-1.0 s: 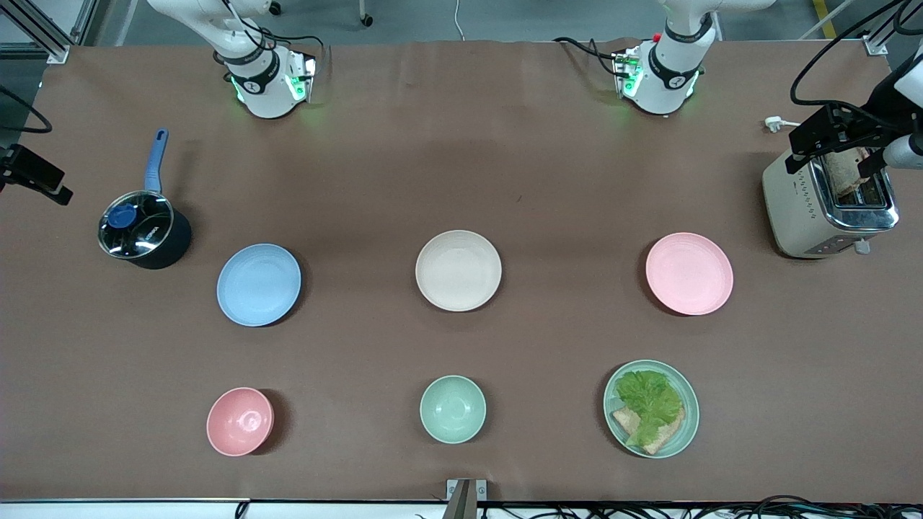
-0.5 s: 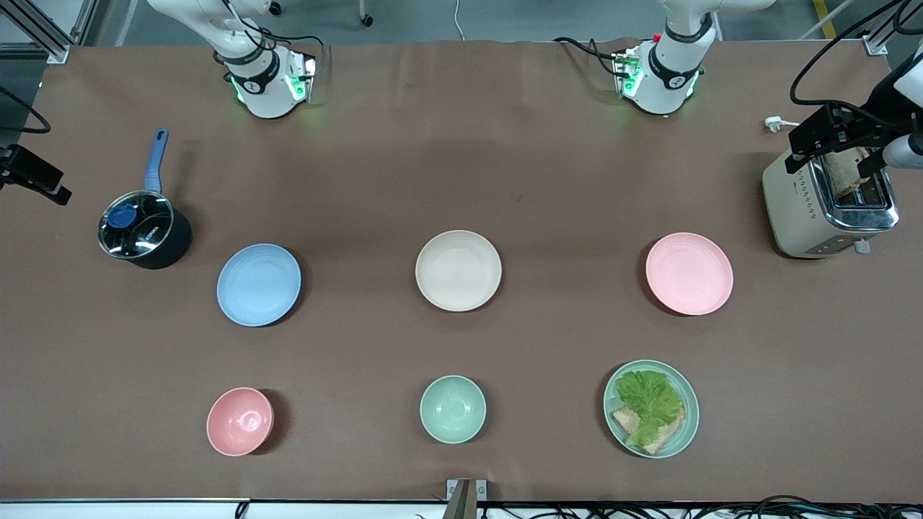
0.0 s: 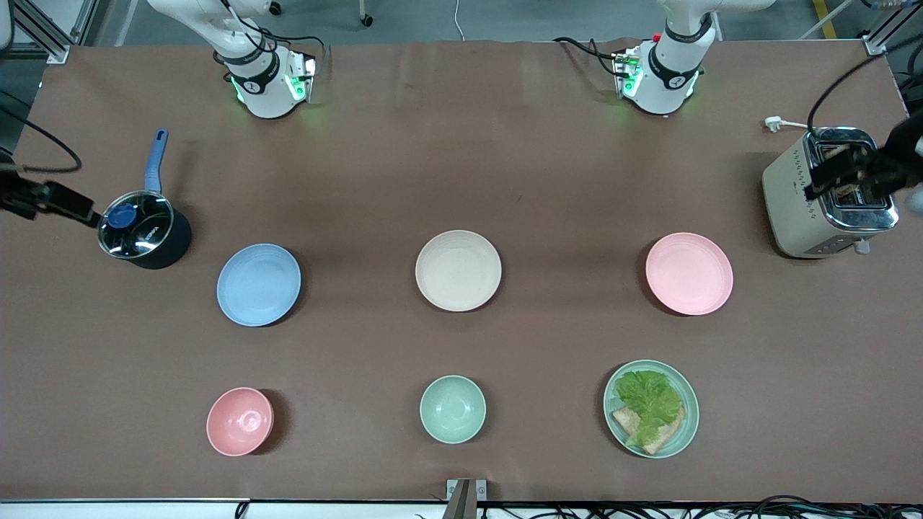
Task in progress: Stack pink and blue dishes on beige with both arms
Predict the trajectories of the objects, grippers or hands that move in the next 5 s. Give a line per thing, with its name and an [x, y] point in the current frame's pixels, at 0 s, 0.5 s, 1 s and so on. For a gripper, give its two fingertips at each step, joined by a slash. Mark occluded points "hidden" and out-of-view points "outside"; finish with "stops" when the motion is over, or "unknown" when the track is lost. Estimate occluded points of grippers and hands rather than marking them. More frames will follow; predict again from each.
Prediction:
blue plate: [260, 284] [260, 284] [260, 284] [260, 284] [258, 284] [252, 283] [289, 284] [326, 285] [366, 280] [400, 269] [451, 258]
pink plate: [689, 274] [689, 274] [689, 274] [688, 275] [674, 281] [637, 292] [563, 276] [489, 261] [462, 269] stops
robot's left gripper: [809, 195]/[870, 194] [765, 266]/[811, 267] [717, 287]/[753, 289] [711, 286]/[735, 287] [713, 287]/[717, 287] [675, 299]/[678, 299] [567, 270]/[570, 271] [510, 258]/[512, 258] [500, 271]/[503, 272] [493, 284]/[516, 285] [574, 274]/[613, 277]
robot's right gripper: [37, 214]/[95, 222] [115, 267]/[154, 269] [181, 284]/[210, 283] [213, 284]/[228, 283] [227, 281]/[230, 281] [201, 281]/[202, 281] [175, 279]/[177, 279] [273, 277]/[275, 277] [322, 272]/[324, 272] [357, 260]/[359, 260] [412, 249]/[415, 249]

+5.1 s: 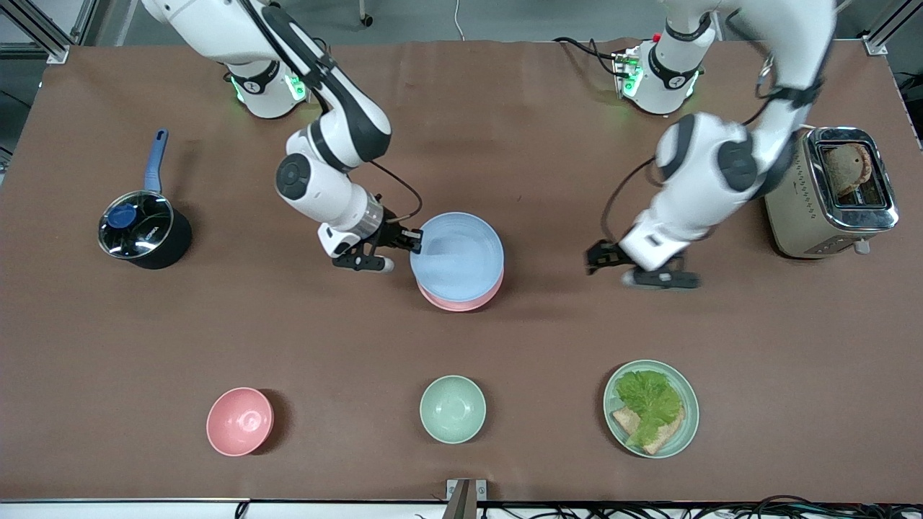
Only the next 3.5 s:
robot's left gripper: [589, 272]/[629, 275] [704, 255]/[753, 257] [766, 208]/[823, 207] [802, 196]/[870, 197] [795, 173]/[863, 174] [795, 171]/[862, 172] [786, 166]/[850, 169] [793, 167]/[857, 168]
robot's right gripper: [416, 249]/[418, 249] [418, 255]/[421, 255] [403, 262]/[421, 263] [275, 276]/[316, 280] [106, 228]/[155, 243] [14, 185]/[72, 199] [7, 187]/[68, 197] [2, 187]/[64, 196]

